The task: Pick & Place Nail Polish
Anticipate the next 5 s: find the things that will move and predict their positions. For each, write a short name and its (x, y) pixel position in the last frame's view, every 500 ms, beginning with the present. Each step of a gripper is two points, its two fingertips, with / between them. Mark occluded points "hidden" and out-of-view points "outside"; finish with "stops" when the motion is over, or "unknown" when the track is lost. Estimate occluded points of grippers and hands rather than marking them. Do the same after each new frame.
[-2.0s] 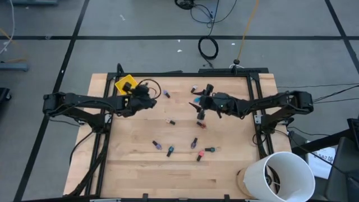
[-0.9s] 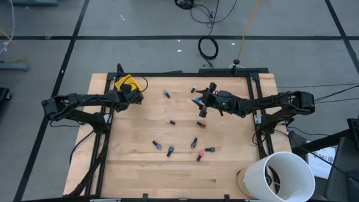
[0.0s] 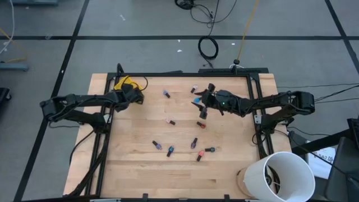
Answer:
robot's left gripper: (127, 91)/(136, 93) (133, 85)/(142, 89) (134, 82)/(143, 85) (143, 92)/(151, 96) (147, 103)/(150, 104) (139, 106)/(139, 107) (131, 105)/(131, 105) (125, 99)/(125, 99) (123, 97)/(123, 97) (132, 91)/(132, 92) (144, 90)/(147, 91)
robot's right gripper: (191, 102)/(193, 94) (191, 102)/(193, 95) (191, 103)/(193, 95) (191, 103)/(193, 95) (191, 103)/(193, 95) (192, 102)/(194, 95) (192, 102)/(194, 94) (192, 102)/(194, 94) (192, 102)/(194, 94) (199, 98)/(202, 91) (199, 102)/(200, 95)

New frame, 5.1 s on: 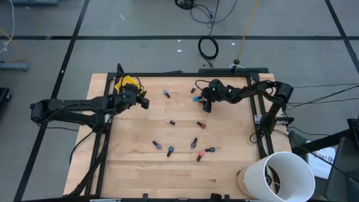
bright blue nail polish bottle: (197, 98) (197, 99) (197, 100) (196, 99) (195, 99) (191, 99) (192, 106) (200, 124) (214, 131) (224, 135) (227, 138)
robot's left gripper: (143, 89)/(147, 91) (142, 89)/(149, 92) (144, 88)/(151, 92) (145, 88)/(152, 92) (147, 89)/(154, 93) stops
robot's right gripper: (198, 101)/(200, 95) (197, 107)/(199, 101) (196, 104)/(197, 100) (196, 101)/(198, 98) (197, 101)/(197, 100) (190, 100)/(190, 99) (193, 107)/(193, 105) (204, 128)/(202, 127) (214, 131)/(212, 130) (227, 140)/(225, 138) (227, 140)/(224, 139)

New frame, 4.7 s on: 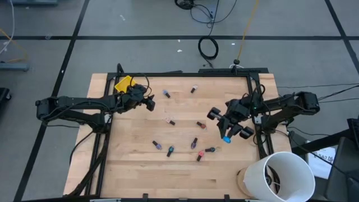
bright blue nail polish bottle: (227, 138) (227, 138) (214, 137) (203, 121) (192, 104) (189, 101) (188, 102) (188, 102) (188, 102) (187, 100) (183, 94)
robot's left gripper: (148, 90)/(155, 95) (148, 90)/(155, 95) (148, 90)/(155, 95) (153, 92)/(159, 96) (171, 97)/(175, 102) (179, 100)/(182, 105) (187, 101)/(190, 106) (187, 101)/(190, 106) (187, 102)/(188, 103) (187, 100)/(188, 102) (182, 94)/(182, 95)
robot's right gripper: (227, 140)/(224, 138) (227, 140)/(224, 139) (214, 138)/(212, 137) (189, 118)/(188, 117) (192, 101)/(192, 99) (190, 102)/(190, 101) (190, 102)/(190, 101) (190, 102)/(190, 101) (190, 102)/(190, 101) (189, 103)/(191, 98) (191, 103)/(195, 93)

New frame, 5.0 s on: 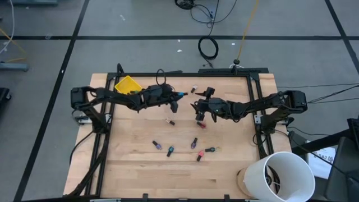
bright blue nail polish bottle: (183, 94) (155, 84) hidden hidden hidden hidden hidden hidden (130, 88) stops
robot's left gripper: (182, 94)/(182, 95) (153, 84)/(154, 85) (134, 86)/(135, 87) (124, 88)/(126, 88) (124, 87)/(126, 88) (123, 86)/(127, 87) (121, 86)/(129, 87) (136, 88)/(143, 92) (150, 91)/(154, 97) (147, 96)/(149, 103) (147, 96)/(149, 103)
robot's right gripper: (191, 103)/(195, 93) (191, 101)/(195, 92) (191, 101)/(194, 92) (191, 101)/(194, 92) (191, 101)/(194, 92) (191, 101)/(195, 92) (191, 101)/(195, 92) (191, 101)/(194, 92) (194, 99)/(198, 91) (191, 103)/(194, 94) (196, 120)/(197, 112)

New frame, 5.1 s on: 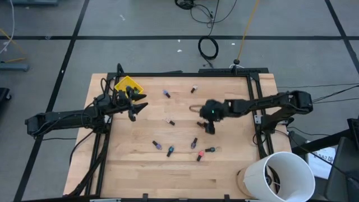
dark red nail polish bottle: (201, 125) (201, 125) (201, 125) (201, 125) (201, 125) (201, 126) (197, 120) (193, 114) (192, 111) stops
robot's left gripper: (147, 96)/(149, 103) (147, 96)/(149, 103) (147, 96)/(149, 103) (147, 96)/(149, 103) (147, 96)/(149, 103) (147, 96)/(149, 103) (147, 96)/(149, 103) (148, 96)/(148, 103) (148, 97)/(148, 101) (150, 100)/(151, 104) (162, 103)/(164, 107)
robot's right gripper: (199, 125)/(200, 117) (202, 128)/(204, 120) (201, 130)/(203, 122) (201, 130)/(203, 122) (201, 130)/(202, 123) (202, 129)/(202, 125) (197, 123)/(197, 120) (190, 115)/(190, 111) (191, 114)/(191, 110) stops

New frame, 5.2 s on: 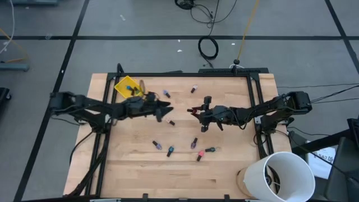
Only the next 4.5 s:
robot's left gripper: (172, 104)/(175, 108) (188, 108)/(191, 112) (189, 106)/(192, 110) (190, 107)/(193, 111) (196, 110)/(199, 114) (198, 108)/(202, 113) (197, 108)/(201, 111) (198, 108)/(199, 109) (196, 102)/(197, 103) (196, 107)/(196, 108)
robot's right gripper: (191, 113)/(191, 108) (191, 113)/(192, 109) (191, 112)/(192, 108) (191, 112)/(191, 108) (191, 112)/(191, 108) (191, 112)/(192, 108) (192, 111)/(192, 107) (191, 112)/(192, 106) (194, 111)/(196, 103) (203, 108)/(206, 99)

